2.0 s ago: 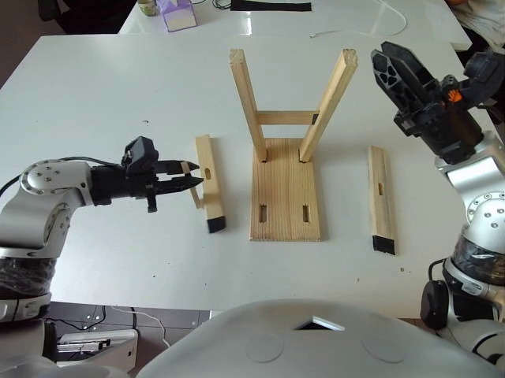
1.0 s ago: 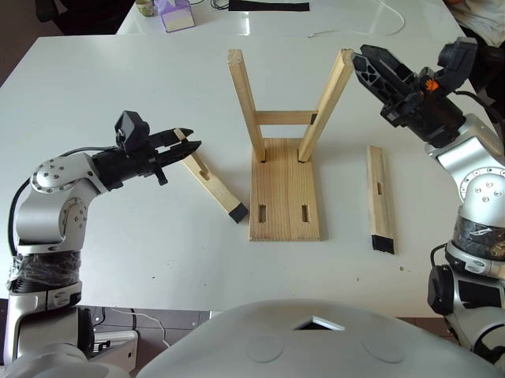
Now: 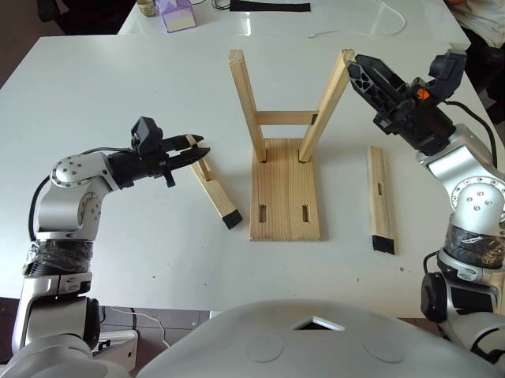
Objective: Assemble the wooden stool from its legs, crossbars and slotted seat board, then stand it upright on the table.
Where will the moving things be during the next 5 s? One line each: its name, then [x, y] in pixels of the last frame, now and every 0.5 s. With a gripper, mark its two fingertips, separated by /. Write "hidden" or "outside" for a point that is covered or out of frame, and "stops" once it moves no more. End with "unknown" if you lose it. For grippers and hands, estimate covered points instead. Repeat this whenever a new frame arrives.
short wooden crossbar: [199, 158] [196, 156] [189, 152] [190, 152] [189, 152] [189, 152] [190, 151] [192, 150] [193, 148] [193, 148] hidden
wooden leg with black tip: [211, 183] [210, 181] [207, 176] [207, 176] [207, 176] [207, 176] [207, 176] [207, 176] [206, 174] [203, 170] hidden
left gripper: [204, 138]/[211, 149] [197, 132]/[206, 145] [178, 114]/[194, 128] [159, 79]/[183, 83] [142, 72]/[168, 71] [125, 64]/[152, 58] [145, 98]/[170, 96] [174, 142]/[196, 145] [189, 171]/[209, 179] [184, 181]/[203, 189] outside
right gripper: [348, 62]/[357, 54] [352, 59]/[362, 53] [359, 56]/[368, 52] [357, 65]/[367, 61] [355, 62]/[364, 59] [352, 60]/[362, 56] [342, 69]/[353, 65] [331, 81]/[342, 77] [326, 89]/[337, 85] [329, 91]/[340, 87] [337, 61]/[349, 59]

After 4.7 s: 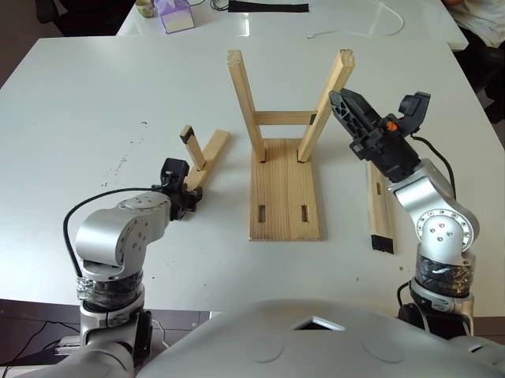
short wooden crossbar: [193, 147] hidden hidden hidden [282, 2] [286, 4] [278, 72] [283, 123] [292, 165] [283, 175] [270, 177]
wooden leg with black tip: [202, 169] hidden hidden [246, 17] [283, 41] [306, 41] [344, 85] [352, 125] [351, 162] [339, 170] [324, 170]
wooden seat board with two legs attached: [286, 158] [286, 158] [286, 158] [286, 158] [286, 158] [286, 158] [286, 158] [286, 158] [286, 158] [277, 152] [266, 145]
left gripper: [181, 184]/[200, 193] outside outside [238, 9]/[268, 29] [260, 52]/[285, 82] [271, 55]/[287, 87] [169, 95]/[191, 104] [119, 115]/[141, 108] [89, 127]/[109, 108] [100, 130]/[120, 110] [122, 132]/[141, 113]
right gripper: [330, 91]/[342, 88] [342, 41]/[354, 39] [351, 0]/[363, 0] outside outside outside [350, 65]/[349, 37] [347, 101]/[343, 75] [342, 146]/[337, 122] [327, 164]/[323, 139] [310, 175]/[307, 147]

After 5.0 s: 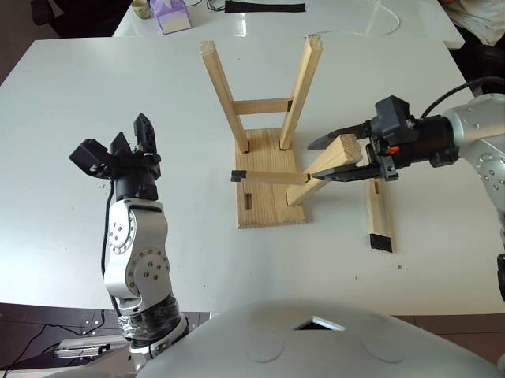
short wooden crossbar: [270, 177] [275, 169] [279, 161] [255, 128] [258, 125] [257, 126] [256, 126] [256, 126] [256, 127] [255, 129] [253, 131]
wooden leg with black tip: [324, 170] [326, 161] [328, 151] [298, 111] [302, 111] [301, 111] [301, 111] [301, 111] [300, 112] [300, 115] [299, 119]
wooden leg with black tip: [380, 199] [380, 199] [380, 199] [380, 199] [380, 199] [380, 199] [381, 200] [378, 197] [369, 172] [357, 124] [345, 76]
wooden seat board with two legs attached: [266, 145] [266, 141] [266, 136] [243, 111] stops
left gripper: [122, 132]/[141, 113] [101, 114]/[121, 94] [80, 97]/[100, 76] [28, 148]/[37, 116] [40, 143]/[49, 113] [36, 154]/[46, 121] [39, 157]/[51, 125] [47, 152]/[59, 120] [72, 130]/[87, 102] [139, 80]/[160, 63] [205, 30]/[233, 23]
right gripper: [310, 175]/[307, 147] [337, 150]/[342, 121] [364, 126]/[376, 95] [322, 144]/[336, 124] [352, 154]/[372, 140] [365, 179]/[378, 172] [372, 206]/[387, 201] [374, 220]/[396, 211] [374, 199]/[392, 186] [360, 158]/[375, 138] [347, 117]/[357, 90]

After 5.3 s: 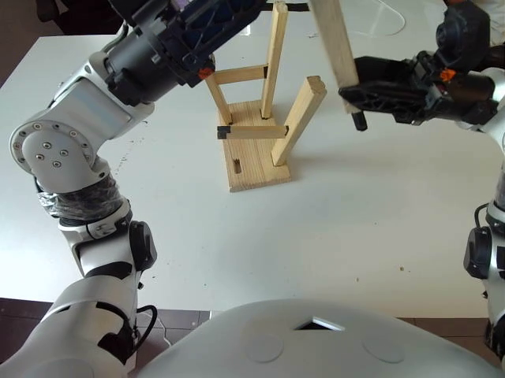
short wooden crossbar: [252, 132] [252, 132] [252, 132] [252, 131] [252, 129] [263, 128] [290, 126] [295, 126] [296, 127] [280, 135] [264, 143]
wooden leg with black tip: [298, 120] [298, 120] [298, 120] [298, 119] [298, 117] [306, 113] [327, 104] [331, 102] [332, 102] [320, 115] [309, 127]
wooden leg with black tip: [338, 47] [318, 60] [298, 73] [232, 48] [155, 48] [176, 109] [209, 147] [223, 145] [232, 133] [221, 138] [211, 142]
wooden seat board with two legs attached: [245, 113] [245, 113] [245, 113] [245, 112] [245, 111] [248, 111] [256, 112] [258, 112] [258, 113] [254, 117] [249, 121]
left gripper: [245, 0]/[276, 0] [268, 8]/[291, 15] [292, 16]/[306, 30] [272, 0]/[293, 6] outside [170, 84]/[185, 96] [204, 128]/[215, 145] [222, 127]/[233, 146] [236, 115]/[248, 135] [229, 123]/[239, 143] [221, 131]/[230, 150]
right gripper: [339, 92]/[347, 61] [336, 119]/[341, 88] [333, 145]/[335, 115] [373, 104]/[377, 80] [421, 29]/[435, 16] [406, 19]/[422, 9] [402, 38]/[420, 27] [382, 80]/[405, 68] [357, 127]/[387, 115] [357, 135]/[387, 126] [357, 144]/[387, 137]

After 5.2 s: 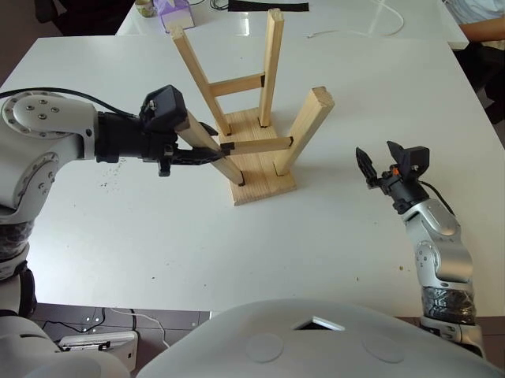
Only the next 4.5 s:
short wooden crossbar: [257, 146] [262, 143] [267, 140] [270, 139] [270, 142] [270, 147] [272, 144] [268, 140] stops
wooden leg with black tip: [304, 132] [307, 126] [310, 118] [312, 117] [313, 119] [316, 128] stops
wooden leg with black tip: [207, 144] [216, 147] [224, 148] [227, 146] [226, 146] [226, 147] [229, 140] [223, 132] stops
wooden seat board with two legs attached: [248, 123] [247, 121] [245, 119] [248, 118] [251, 117] [257, 119] [263, 117] stops
left gripper: [219, 134]/[226, 154] [226, 134]/[235, 155] [233, 133]/[244, 152] [237, 132]/[249, 151] [237, 132]/[248, 152] [237, 133]/[244, 155] [237, 110]/[246, 140] [187, 66]/[208, 94] [119, 56]/[148, 58] [166, 108]/[174, 107]
right gripper: [357, 147]/[387, 141] [345, 84]/[376, 74] [291, 50]/[311, 41] [265, 79]/[271, 77] [308, 41]/[314, 39] [361, 81]/[367, 79] [363, 92]/[368, 89] [388, 96]/[393, 94] [392, 91]/[398, 89] [350, 87]/[356, 86]

